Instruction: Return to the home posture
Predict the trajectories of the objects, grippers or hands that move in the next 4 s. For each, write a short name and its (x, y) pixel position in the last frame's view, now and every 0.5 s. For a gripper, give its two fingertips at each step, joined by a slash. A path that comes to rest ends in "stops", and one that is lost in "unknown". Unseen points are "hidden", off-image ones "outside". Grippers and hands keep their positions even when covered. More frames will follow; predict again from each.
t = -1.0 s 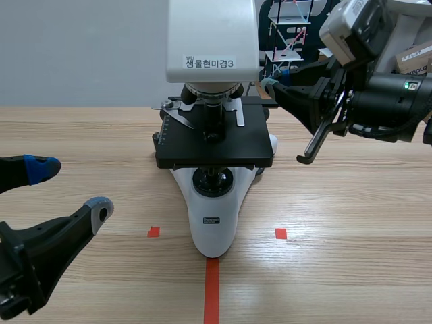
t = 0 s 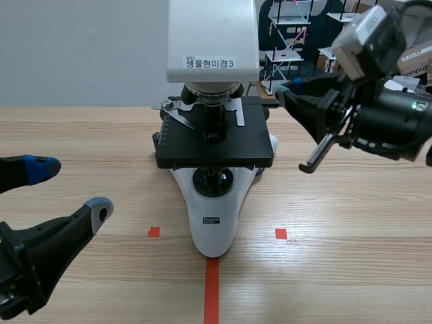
right gripper: (281, 86)/(276, 89) (362, 146)/(336, 164) (360, 136)/(304, 178) (351, 131)/(288, 171) stops

